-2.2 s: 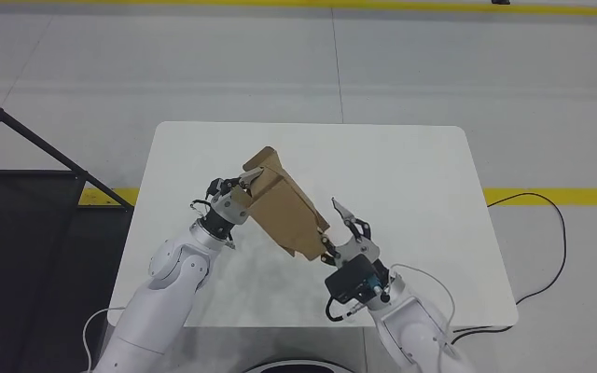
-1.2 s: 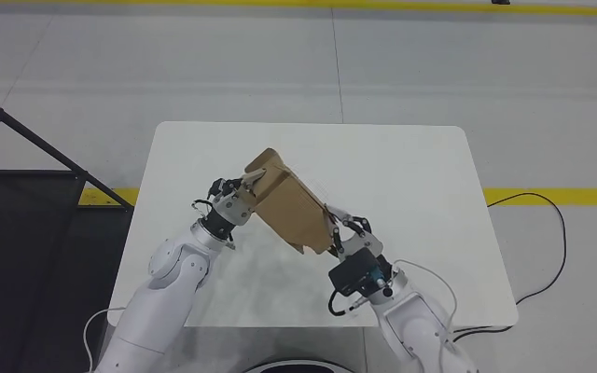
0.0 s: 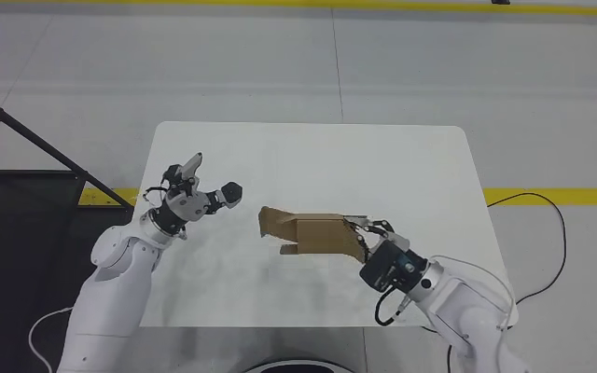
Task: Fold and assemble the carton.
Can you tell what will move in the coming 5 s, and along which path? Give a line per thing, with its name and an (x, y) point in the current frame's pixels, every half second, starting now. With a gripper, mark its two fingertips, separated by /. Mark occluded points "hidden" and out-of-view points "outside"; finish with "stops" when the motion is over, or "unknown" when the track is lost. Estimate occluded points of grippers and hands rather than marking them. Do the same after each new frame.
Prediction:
brown cardboard carton: (315, 233) (321, 242) (317, 242) (316, 238) (309, 241) (304, 244) (300, 247) stops
robot's left gripper: (242, 190)/(195, 153) (239, 204)/(190, 165) (242, 227)/(191, 191) (256, 247)/(214, 226) (270, 255)/(251, 268) (272, 245)/(258, 268) (278, 247)/(270, 274) (287, 251)/(286, 270) (292, 251)/(292, 262) (294, 252)/(294, 258) (293, 252)/(293, 252)
robot's right gripper: (341, 218)/(341, 217) (345, 225)/(345, 224) (341, 224)/(341, 223) (339, 222)/(339, 221) (331, 223)/(331, 223) (327, 225)/(328, 225) (323, 228)/(323, 227) (318, 228)/(318, 228) stops

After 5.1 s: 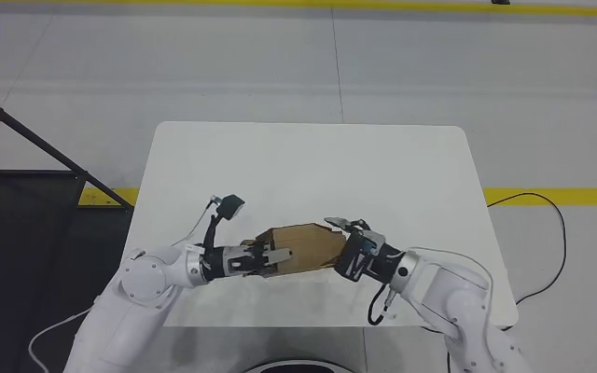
brown cardboard carton: (296, 249) (293, 242) (290, 233) (292, 231) (294, 228) (297, 235) (299, 240) (299, 241) (296, 250) (293, 258) (292, 259)
robot's left gripper: (293, 251)/(293, 251) (286, 244)/(285, 245) (280, 233)/(280, 233) (282, 231)/(282, 231) (281, 228)/(281, 228) (281, 232)/(281, 232) (281, 238)/(281, 238) (279, 241)/(279, 241) (284, 257)/(283, 257) (279, 258)/(278, 258) (277, 258)/(277, 258)
robot's right gripper: (315, 235)/(326, 216) (335, 250)/(377, 193) (350, 267)/(391, 210) (334, 278)/(369, 221) (318, 292)/(346, 234) (303, 288)/(329, 227) (308, 273)/(338, 216) (322, 265)/(357, 209) (356, 260)/(398, 200) (354, 278)/(389, 206) (354, 285)/(383, 211)

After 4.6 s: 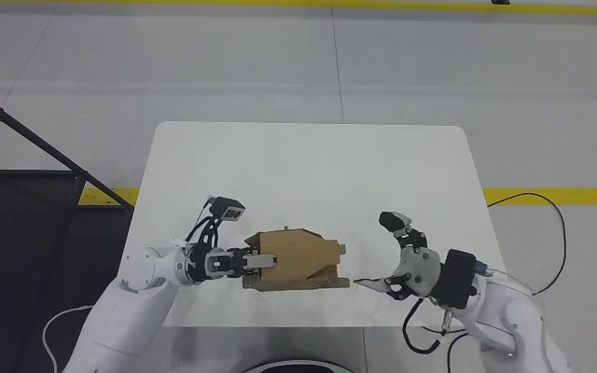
robot's right gripper: (355, 286)/(385, 210) (352, 285)/(381, 212) (337, 296)/(361, 216) (335, 315)/(346, 229) (332, 316)/(334, 230) (319, 333)/(315, 240) (298, 342)/(293, 251) (307, 312)/(315, 224) (334, 304)/(351, 221) (331, 324)/(340, 235) (323, 321)/(334, 235)

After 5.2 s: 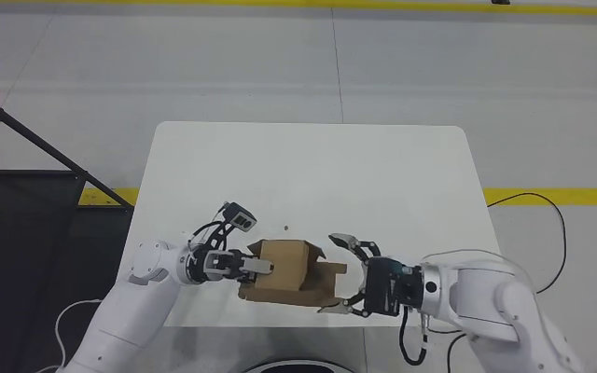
robot's right gripper: (320, 316)/(332, 232) (311, 312)/(325, 230) (307, 300)/(326, 221) (310, 301)/(330, 221) (311, 290)/(326, 230) (311, 276)/(319, 245) (313, 279)/(321, 249) (325, 278)/(335, 239) (321, 289)/(330, 247) (315, 279)/(325, 241) (308, 288)/(315, 253)

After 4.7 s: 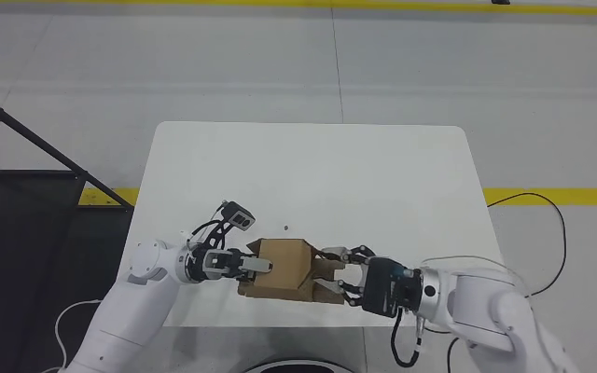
brown cardboard carton: (287, 270) (285, 272) (284, 272) (284, 269) (284, 271) (283, 268) (283, 265) (282, 262) (281, 257) (283, 249) (286, 245)
robot's left gripper: (274, 265)/(274, 265) (275, 266)/(275, 266) (274, 266)/(273, 265) (273, 265)/(272, 265) (273, 266)/(273, 266) (273, 266)/(273, 266) (271, 262)/(270, 262) (268, 257)/(267, 257) (265, 250)/(265, 250) (268, 248)/(267, 248) (274, 246)/(274, 246)
robot's right gripper: (312, 285)/(321, 247) (305, 291)/(311, 258) (301, 292)/(306, 259) (298, 288)/(303, 259) (294, 289)/(299, 259) (292, 288)/(296, 259) (298, 283)/(304, 250) (315, 276)/(326, 238) (349, 298)/(381, 222) (345, 313)/(365, 238) (345, 305)/(366, 233)

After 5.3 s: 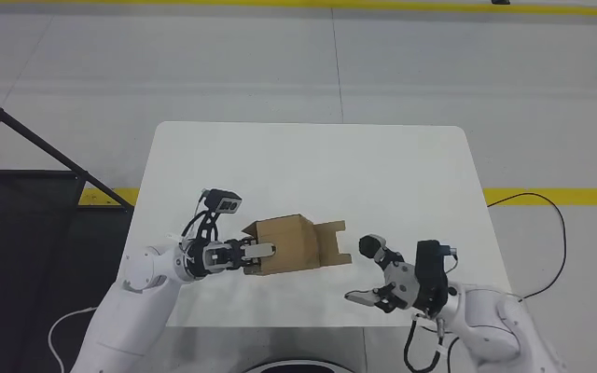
brown cardboard carton: (288, 245) (291, 249) (293, 256) (292, 258) (292, 259) (290, 256) (289, 254) (288, 256) stops
robot's left gripper: (276, 246)/(276, 247) (282, 252)/(282, 252) (287, 259)/(287, 259) (290, 262)/(289, 263) (288, 264)/(288, 264) (287, 264)/(286, 264) (287, 264)/(287, 265) (287, 269)/(287, 269) (285, 271)/(285, 271) stops
robot's right gripper: (347, 300)/(363, 237) (349, 295)/(346, 238) (345, 296)/(338, 239) (336, 299)/(333, 239) (328, 290)/(333, 233) (328, 276)/(335, 229) (332, 272)/(341, 226) (340, 260)/(348, 220) (334, 261)/(338, 230) (330, 263)/(330, 239) (327, 262)/(328, 240)

